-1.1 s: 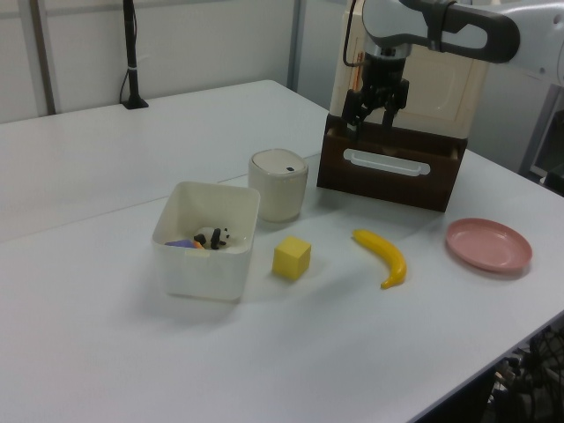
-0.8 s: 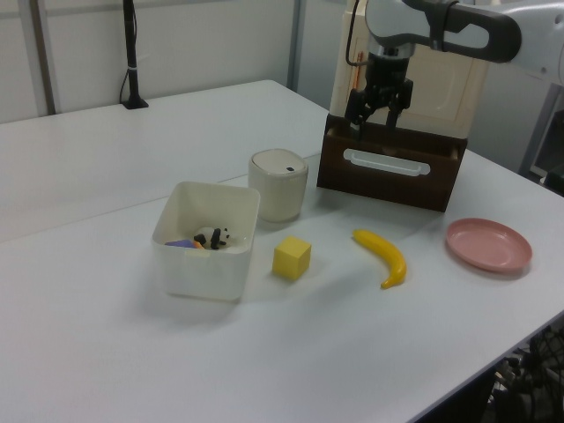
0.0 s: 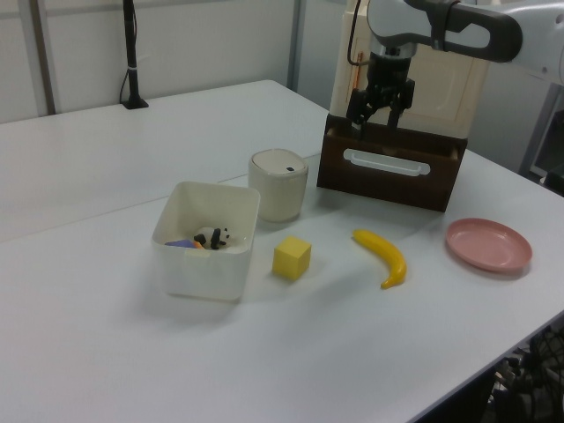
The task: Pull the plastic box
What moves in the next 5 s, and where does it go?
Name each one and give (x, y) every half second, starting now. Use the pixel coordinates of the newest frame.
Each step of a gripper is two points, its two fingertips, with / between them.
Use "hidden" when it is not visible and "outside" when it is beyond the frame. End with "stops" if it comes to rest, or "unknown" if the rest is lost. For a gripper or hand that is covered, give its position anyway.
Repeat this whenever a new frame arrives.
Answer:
white plastic box: (208, 241) (208, 241) (208, 241) (208, 241) (208, 241) (208, 241) (208, 241) (208, 241) (216, 242) (236, 244) (236, 244)
gripper: (391, 130)/(360, 139) (390, 130)/(359, 139) (389, 130)/(358, 139) (380, 137)/(350, 147) (315, 166)/(292, 180) (276, 184)/(265, 205) (240, 206)/(231, 230) (235, 220)/(227, 245) (256, 236)/(250, 260) (278, 226)/(275, 248) (285, 179)/(273, 198)

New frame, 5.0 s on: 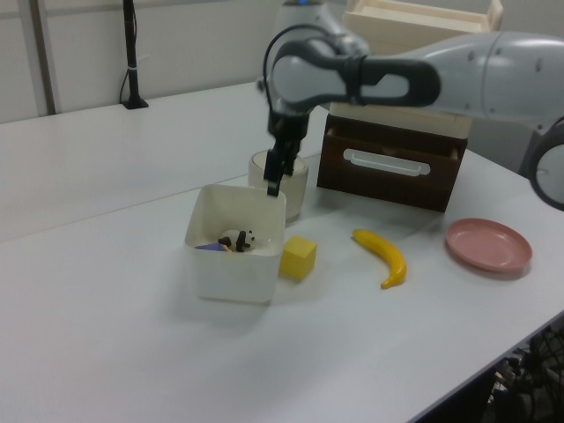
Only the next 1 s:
gripper: (286, 178)/(273, 197) (361, 135)/(332, 145) (377, 132)/(344, 139)

